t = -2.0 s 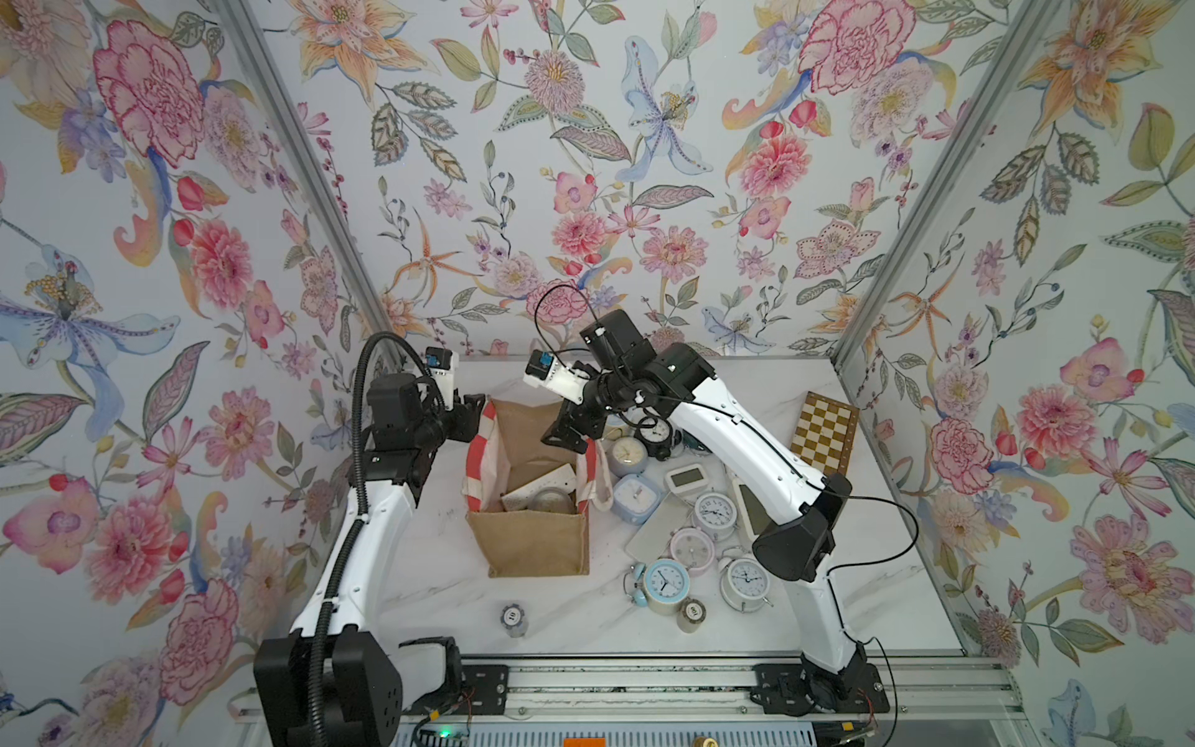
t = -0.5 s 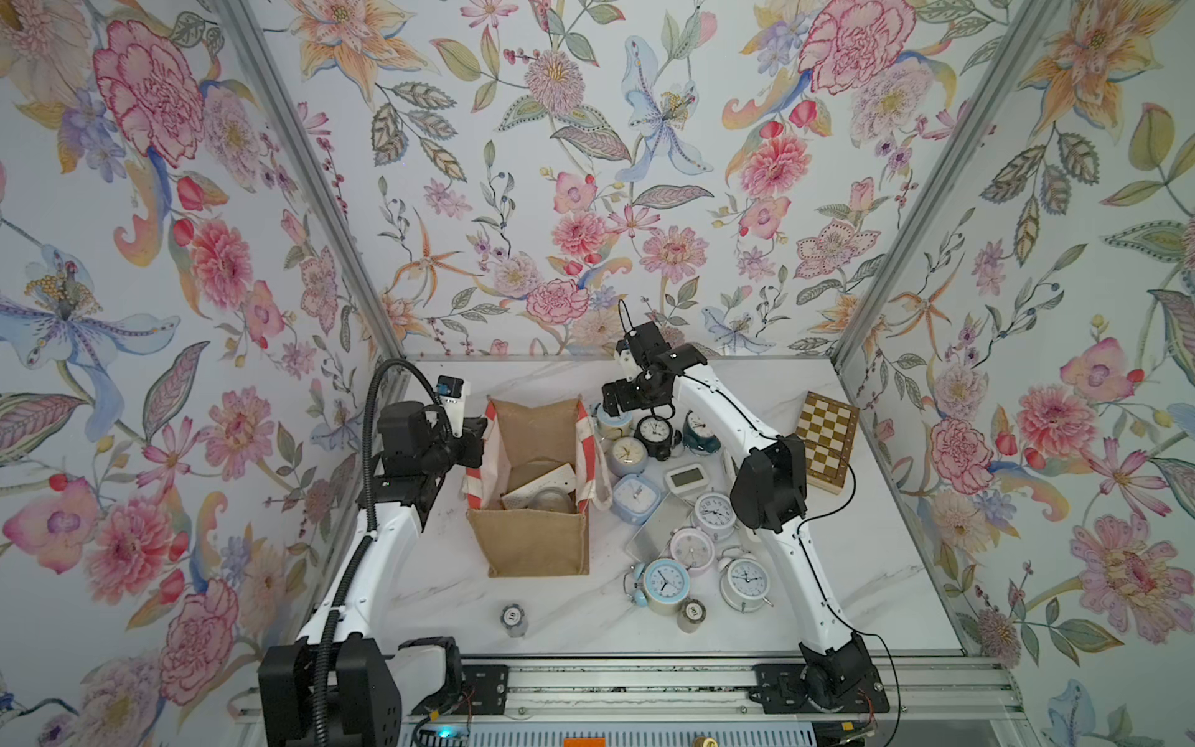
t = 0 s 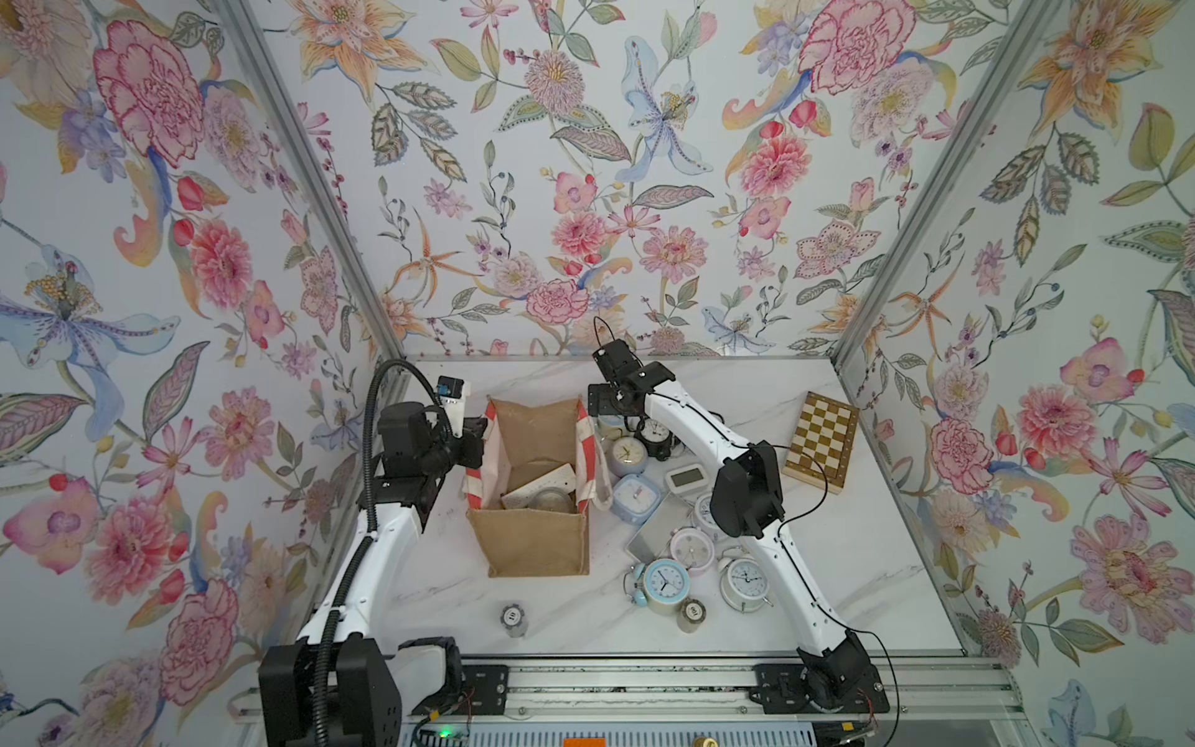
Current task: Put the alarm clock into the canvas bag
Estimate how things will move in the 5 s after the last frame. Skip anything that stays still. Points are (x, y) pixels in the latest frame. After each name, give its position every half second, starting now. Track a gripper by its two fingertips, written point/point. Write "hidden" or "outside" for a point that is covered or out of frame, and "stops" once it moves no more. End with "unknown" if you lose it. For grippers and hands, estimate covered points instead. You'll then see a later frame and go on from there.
light blue twin-bell alarm clock: (614, 415) (614, 415) hidden hidden hidden (611, 360) (616, 345) (545, 391) (510, 443) (522, 459) (527, 473)
robot's right gripper: (596, 403)/(637, 403) (597, 403)/(637, 407) (589, 412)/(629, 411) (593, 412)/(627, 411) (597, 411)/(631, 409) (604, 359)/(642, 358) (616, 334)/(659, 331) (541, 383)/(585, 370) (507, 439)/(547, 425) (516, 453)/(553, 440) (522, 468)/(558, 453)

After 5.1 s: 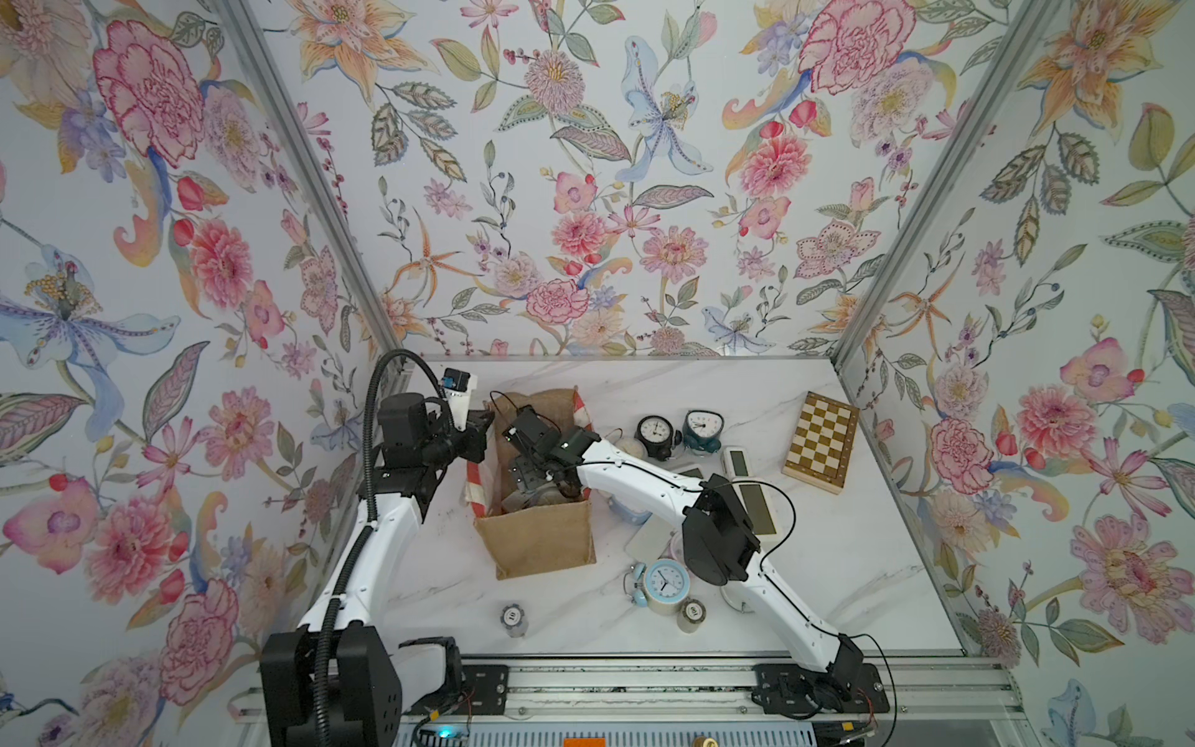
grey round alarm clock with cream face: (627, 454) hidden hidden (627, 454) (627, 454) (627, 454) (627, 454) (627, 454) (627, 454) (630, 451) (634, 427)
robot's right gripper: (520, 472)/(557, 456) (517, 458)/(562, 440) (527, 436)/(576, 419) (586, 399)/(636, 388) (614, 425)/(660, 416) (617, 451)/(658, 442) (616, 462)/(654, 452) (606, 456)/(642, 445) (607, 461)/(641, 449) (609, 460)/(642, 449) (615, 431)/(650, 420)

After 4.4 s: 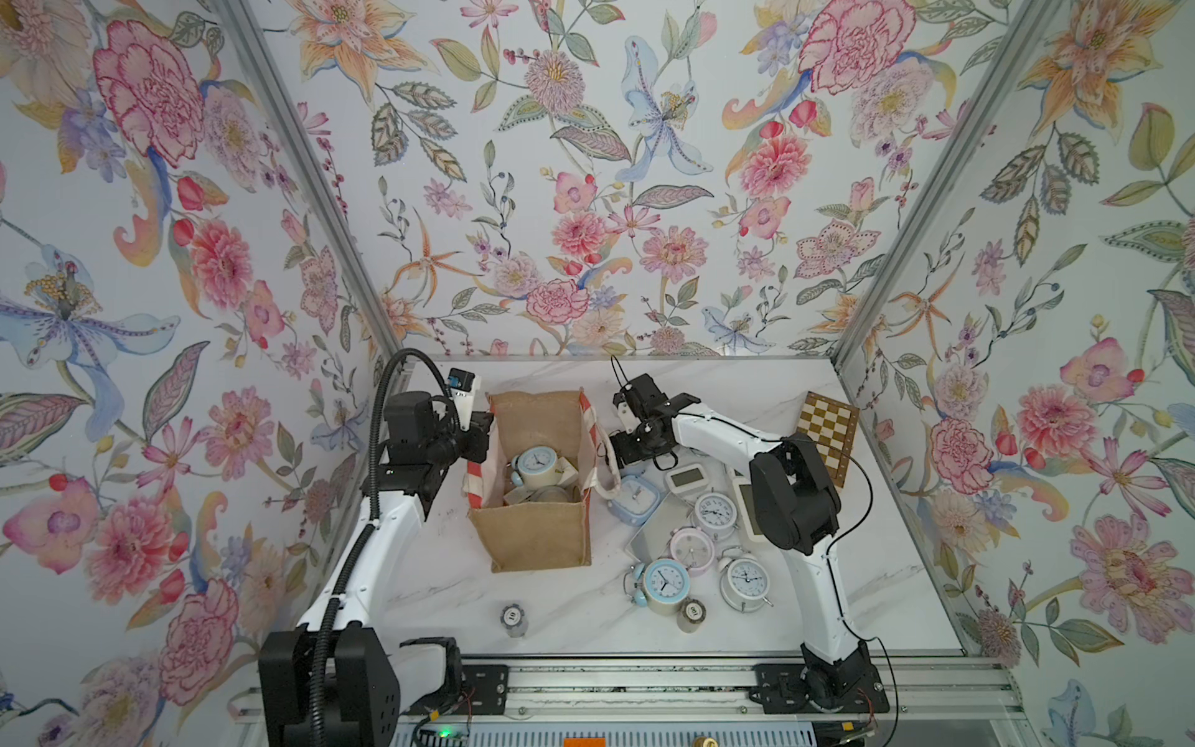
grey round alarm clock with cream face: (629, 454) (634, 430) (605, 420) (565, 414) (545, 441) (551, 451) (555, 459) (558, 463) (564, 467) stops
robot's right gripper: (608, 461)/(642, 450) (612, 436)/(648, 425) (617, 405)/(655, 391) (547, 411)/(584, 390) (530, 442)/(571, 427) (540, 440)/(584, 437) (542, 444)/(584, 452) (542, 450)/(584, 461) (540, 444)/(587, 453) (527, 426)/(579, 421) (562, 414)/(602, 406)

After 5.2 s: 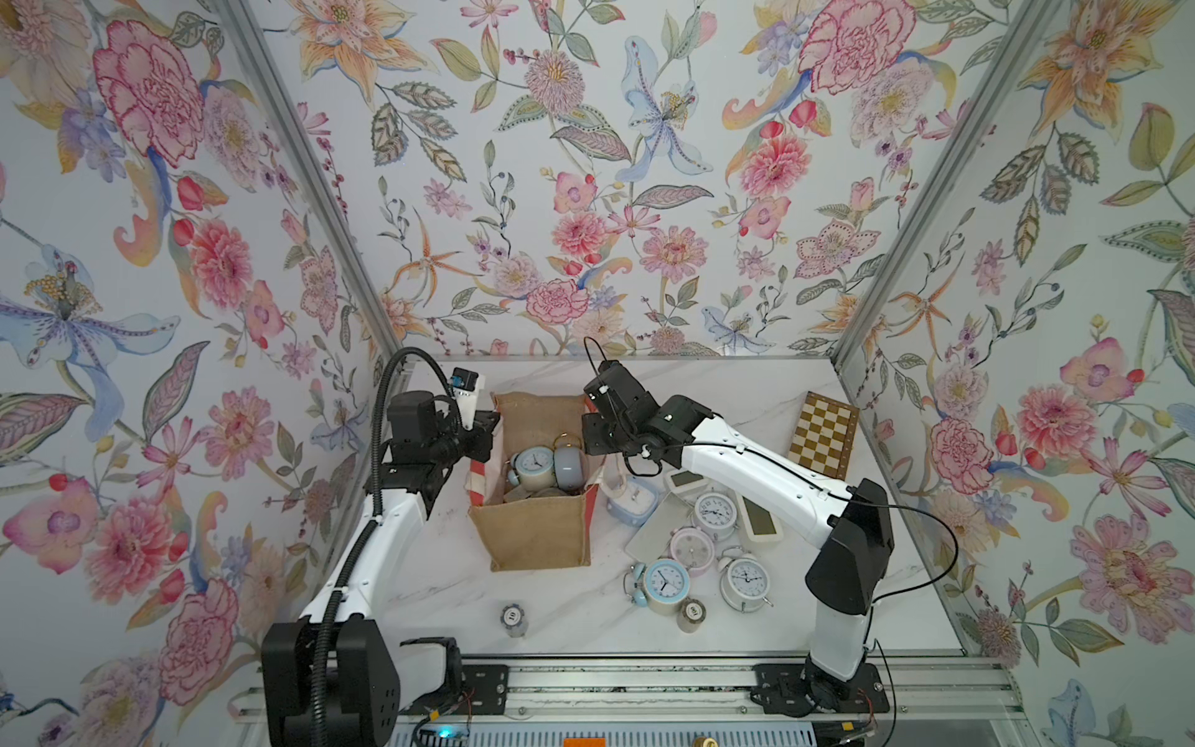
robot's left gripper: (497, 415)/(499, 416) (519, 415)/(521, 415) (528, 409)/(535, 412) (494, 397)/(518, 405) (502, 420)/(506, 421) (506, 421)/(510, 422) (511, 424)/(515, 425) stops
robot's right gripper: (583, 432)/(611, 429) (592, 437)/(593, 437) (583, 438)/(591, 438) (595, 397)/(627, 398) (619, 402)/(652, 402) (637, 429)/(670, 427) (643, 489)/(678, 477) (643, 529)/(661, 494) (628, 521)/(643, 486) (621, 517)/(639, 477) (624, 510)/(639, 477)

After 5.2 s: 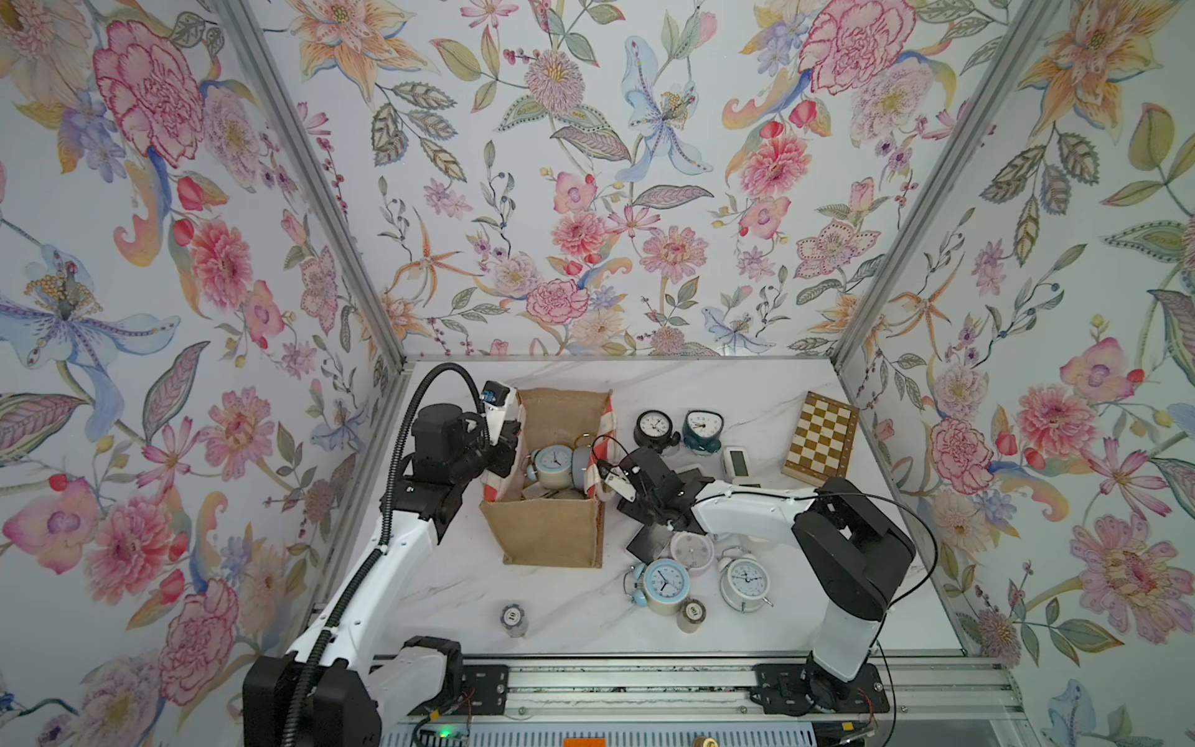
blue square alarm clock: hidden (630, 470) (632, 441) (634, 411) (610, 418) (568, 449) (543, 478) (543, 489) stops
robot's right gripper: (626, 500)/(640, 474) (640, 473)/(650, 460) (660, 458)/(673, 446) (667, 417)/(681, 404) (585, 438)/(593, 416) (560, 471)/(564, 451) (556, 481)/(558, 461) (559, 510)/(560, 473) (557, 502)/(560, 461) (591, 460)/(609, 422) (637, 435)/(667, 413)

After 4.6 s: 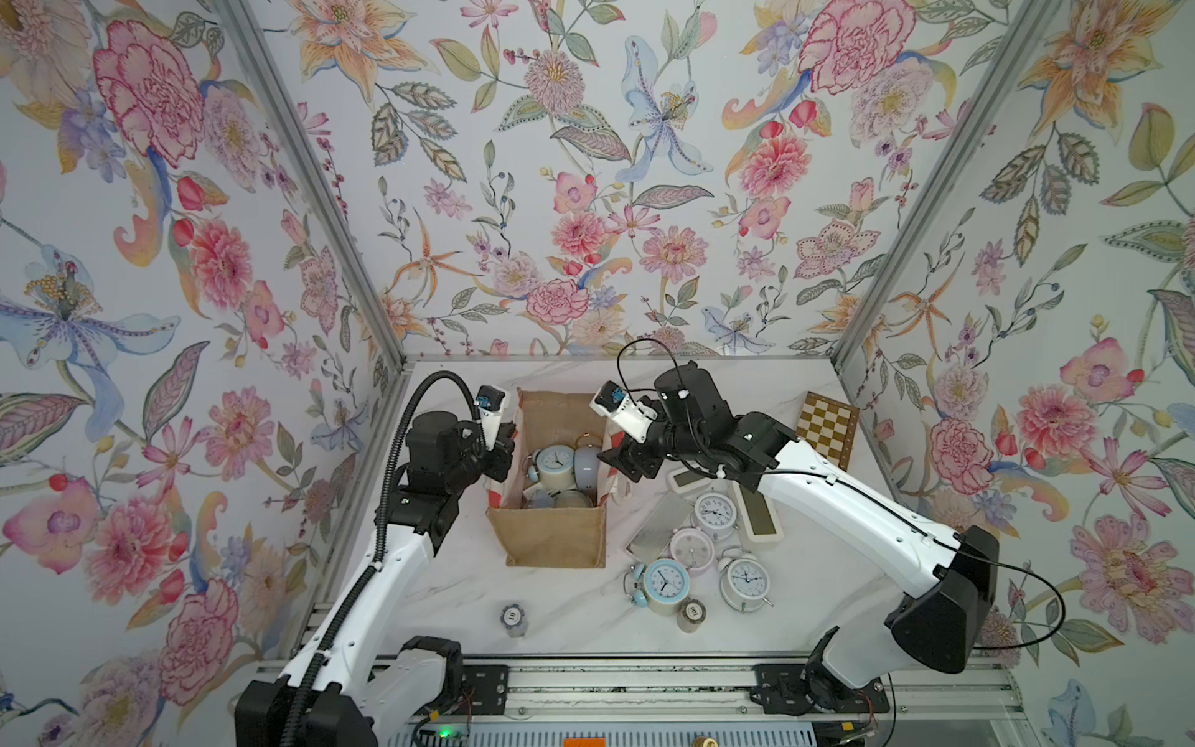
black round alarm clock: hidden (654, 433) (654, 433) (653, 433) (652, 432) (652, 431) (649, 424) (639, 408) (616, 393) (561, 421) (532, 474)
robot's right gripper: (599, 456)/(619, 420) (639, 433)/(670, 412) (657, 410)/(689, 405) (643, 425)/(679, 414) (634, 430)/(668, 416) (638, 437)/(667, 424) (636, 437)/(665, 425) (628, 412)/(660, 397) (603, 402)/(636, 382) (549, 430)/(575, 410) (520, 484)/(542, 469)

